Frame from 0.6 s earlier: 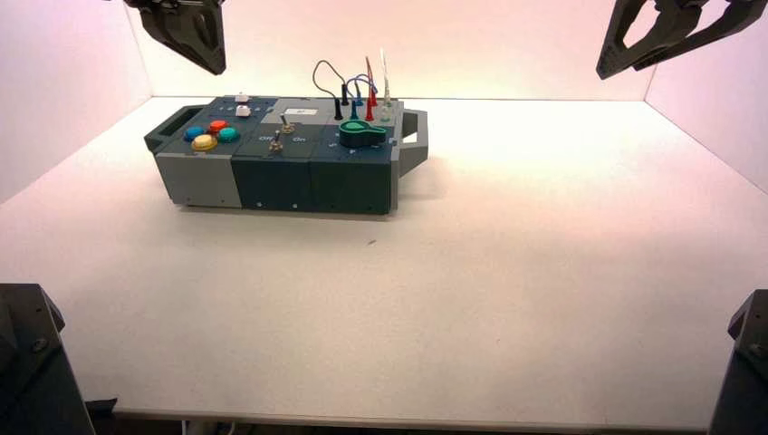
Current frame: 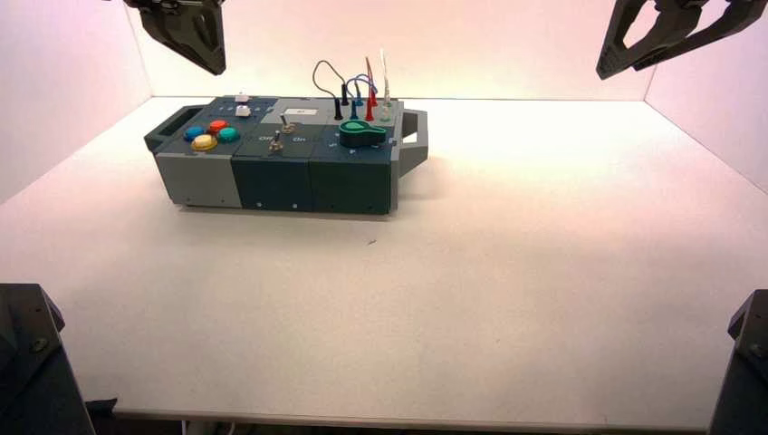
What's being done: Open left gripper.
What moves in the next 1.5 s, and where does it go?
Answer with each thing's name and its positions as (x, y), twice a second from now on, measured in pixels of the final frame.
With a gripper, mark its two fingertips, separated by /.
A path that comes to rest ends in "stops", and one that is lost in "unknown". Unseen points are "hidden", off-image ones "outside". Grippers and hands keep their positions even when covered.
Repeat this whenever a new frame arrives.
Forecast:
left gripper: (217, 75)/(222, 73) (217, 75)/(222, 73) (206, 75)/(236, 79) (199, 76)/(244, 82)

